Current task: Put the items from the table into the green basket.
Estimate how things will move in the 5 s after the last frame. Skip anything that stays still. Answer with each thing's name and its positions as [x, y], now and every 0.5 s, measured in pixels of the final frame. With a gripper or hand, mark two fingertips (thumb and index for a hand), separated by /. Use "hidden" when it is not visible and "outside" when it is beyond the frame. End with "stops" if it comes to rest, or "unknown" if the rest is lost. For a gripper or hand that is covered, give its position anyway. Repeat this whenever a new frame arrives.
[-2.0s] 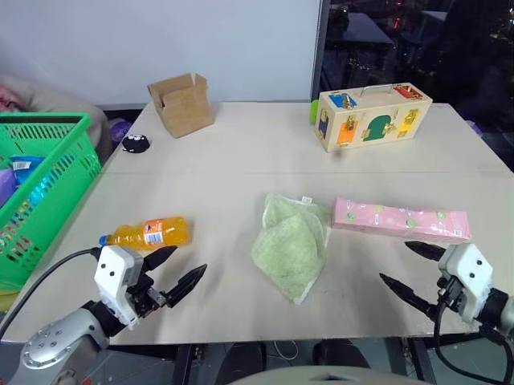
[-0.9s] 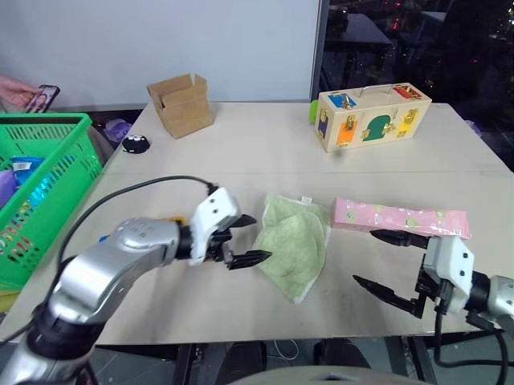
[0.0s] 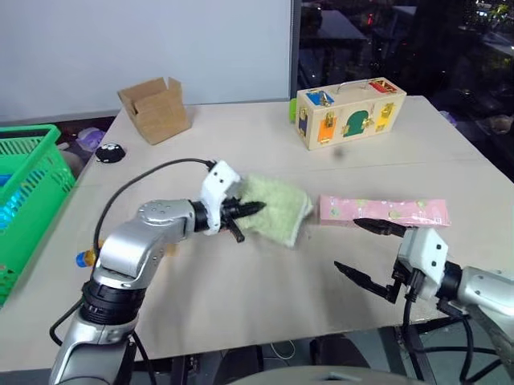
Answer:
light green towel: [271, 209] [214, 134] [191, 158] [186, 152] [133, 175] [104, 188] [88, 196] [79, 201] [71, 205] [71, 206] [84, 195]
long pink box: [384, 213] [394, 217] [381, 209] [381, 211] [344, 200] [325, 195] [315, 193] [305, 188] [298, 186] [300, 185] [262, 165]
orange soda bottle: [128, 248] [139, 237] [121, 252] [126, 246] [81, 291] [59, 316] [47, 331] [40, 338] [34, 345] [34, 346] [43, 334]
left gripper: [260, 202]/[266, 205] [210, 120]/[215, 121] [198, 127]/[210, 130] [267, 176]/[275, 204] [324, 184]/[332, 218] [335, 182]/[343, 212] [331, 176]/[339, 197] [323, 174]/[329, 194] [315, 172]/[320, 192] [312, 174]/[317, 193] [271, 145]/[283, 164]
right gripper: [353, 221]/[333, 261] [345, 193]/[323, 232] [331, 172]/[305, 208] [373, 213]/[347, 245] [408, 233]/[372, 257] [417, 237]/[379, 261] [419, 236]/[381, 259] [417, 233]/[378, 257] [413, 231]/[375, 254] [409, 231]/[372, 255] [396, 209]/[361, 235]
person's hand: outside [16, 113]/[10, 117] outside [10, 123]/[5, 127] outside outside outside outside outside outside outside

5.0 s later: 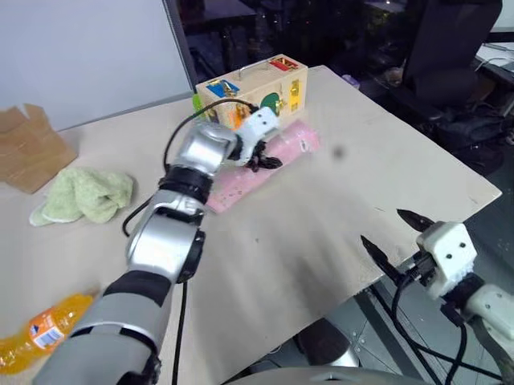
light green towel: [84, 195] [189, 162] [242, 140] [239, 140] [235, 140] [227, 144] [218, 146] [210, 147] [208, 147] [221, 145] [227, 145]
long pink box: [262, 165] [207, 132] [71, 103] [35, 134] [14, 148] hidden hidden hidden hidden hidden hidden
orange soda bottle: [43, 334] [111, 260] [181, 213] [176, 213] [172, 213] [164, 219] [134, 203] [70, 158] [0, 156] hidden hidden
left gripper: [271, 145]/[283, 164] [201, 128]/[220, 136] [56, 90]/[82, 90] [25, 118]/[39, 115] [0, 138]/[0, 133] [114, 183]/[124, 204] [132, 184]/[147, 210] [65, 141]/[86, 153] outside outside [0, 108]/[37, 101]
right gripper: [396, 209]/[361, 235] [328, 166]/[302, 198] [254, 136]/[234, 175] [244, 133]/[223, 173] [236, 130]/[214, 171] [267, 164]/[253, 207] [274, 173]/[264, 217] [262, 159]/[248, 205] [241, 141]/[224, 188] [218, 138]/[203, 188] [228, 139]/[212, 186]
person's hand: outside outside outside outside [81, 79]/[88, 85] [73, 91]/[79, 97] [67, 96]/[73, 103] outside [45, 99]/[51, 104] [64, 89]/[70, 96] [73, 87]/[79, 93]

